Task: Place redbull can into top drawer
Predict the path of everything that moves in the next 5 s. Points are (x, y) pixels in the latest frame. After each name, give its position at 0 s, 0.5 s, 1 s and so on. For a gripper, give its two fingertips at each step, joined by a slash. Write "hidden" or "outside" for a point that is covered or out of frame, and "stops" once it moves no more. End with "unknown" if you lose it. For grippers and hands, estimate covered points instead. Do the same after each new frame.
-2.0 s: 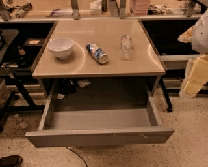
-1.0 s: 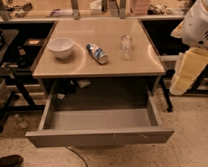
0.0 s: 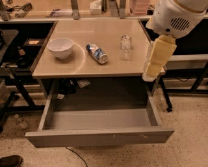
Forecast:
robot gripper: (147, 79)/(147, 26) (126, 72)/(132, 25) (104, 63)/(112, 23) (102, 63)/(111, 24) (99, 62)/(109, 27) (96, 61)/(107, 30) (95, 61)/(106, 31) (88, 59)/(100, 32) (84, 58)/(97, 33) (82, 58)/(96, 35) (80, 58)/(94, 36)

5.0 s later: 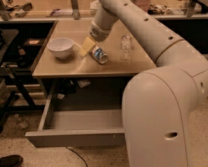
blue and silver Red Bull can: (97, 53) (97, 53) (97, 53) (97, 53) (96, 54) (95, 54) (96, 53) (96, 54) (97, 56) (99, 57) (102, 59)
robot gripper: (80, 58)/(94, 36) (82, 58)/(96, 37) (84, 59)/(97, 40) (86, 59)/(96, 44) (88, 58)/(93, 49) (89, 57)/(93, 49) (89, 57)/(94, 49) (89, 58)/(94, 50) (91, 59)/(96, 51) (93, 61)/(98, 52) (95, 62)/(100, 54)

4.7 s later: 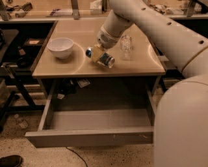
blue and silver Red Bull can: (100, 57) (103, 60) (104, 63) (105, 67) (106, 75) (107, 84) (107, 91) (107, 97) (108, 101) (108, 105) (108, 108)
robot gripper: (93, 61)/(98, 53) (96, 63)/(101, 54) (97, 67)/(102, 58) (98, 71)/(102, 62) (98, 79)/(103, 69) (98, 88)/(104, 79) (99, 95)/(104, 87) (100, 101)/(105, 92) (100, 105)/(106, 96) (101, 109)/(106, 101) (100, 112)/(106, 104)

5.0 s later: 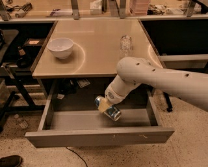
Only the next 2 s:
blue and silver Red Bull can: (108, 108) (106, 111) (105, 113) stops
robot gripper: (100, 112)/(106, 104) (99, 114)/(105, 107) (97, 115)/(104, 108) stops

